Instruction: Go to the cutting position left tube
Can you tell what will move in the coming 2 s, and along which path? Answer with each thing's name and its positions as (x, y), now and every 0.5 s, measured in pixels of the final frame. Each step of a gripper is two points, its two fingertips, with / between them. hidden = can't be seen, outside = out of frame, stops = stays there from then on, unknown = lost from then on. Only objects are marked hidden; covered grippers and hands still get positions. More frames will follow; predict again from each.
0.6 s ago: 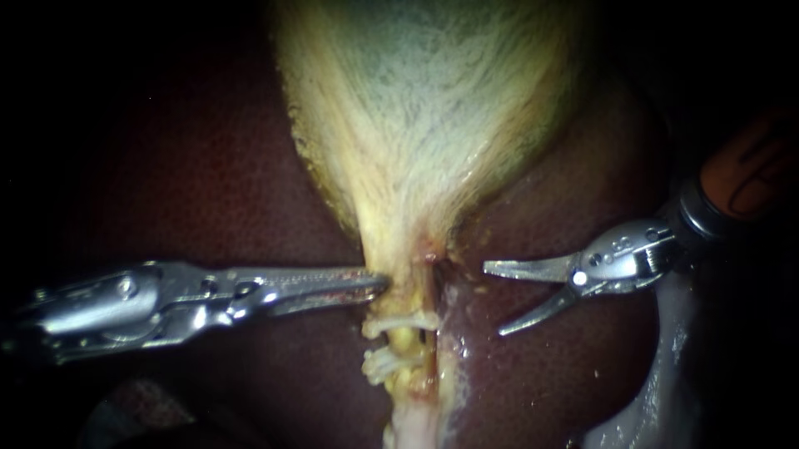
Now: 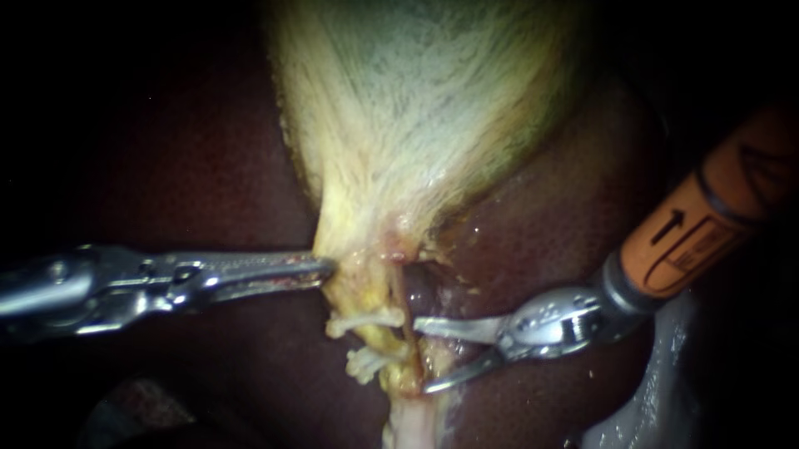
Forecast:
yellowish duct with white clips: (367, 317) (361, 317) (360, 322) (359, 327) (358, 331)
left gripper: (336, 266)/(332, 272) (328, 266)/(325, 272) (333, 271)/(329, 278) (338, 277)/(334, 283) (342, 282)/(338, 288)
right gripper: (416, 324)/(423, 389) (382, 337)/(390, 398) (357, 338)/(365, 399) (332, 339)/(340, 401) (312, 340)/(321, 402)

